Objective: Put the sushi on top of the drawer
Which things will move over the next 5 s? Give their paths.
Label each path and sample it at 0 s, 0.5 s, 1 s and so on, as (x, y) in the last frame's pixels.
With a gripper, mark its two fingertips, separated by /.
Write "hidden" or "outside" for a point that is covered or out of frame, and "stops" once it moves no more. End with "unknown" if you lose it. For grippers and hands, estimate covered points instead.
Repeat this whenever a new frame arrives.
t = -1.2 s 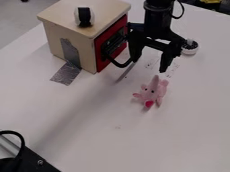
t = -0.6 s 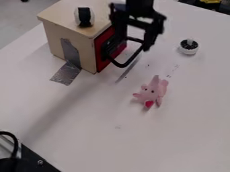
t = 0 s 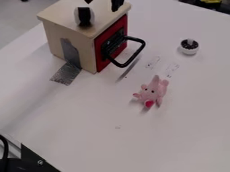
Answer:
black and white sushi roll: (84, 17) (81, 23) (70, 53) (59, 84) (56, 90) (56, 90) (54, 91) (52, 93) (43, 54) (51, 2) (73, 0)
black robot gripper: (88, 4)/(114, 11) (82, 11)/(104, 20) (79, 22)/(99, 29) (77, 34)/(94, 39) (63, 53)/(81, 60) (46, 74)/(67, 84) (38, 88)/(58, 100) (42, 93)/(58, 103) (34, 57)/(51, 64) (42, 7)/(60, 11) (64, 4)/(81, 7)

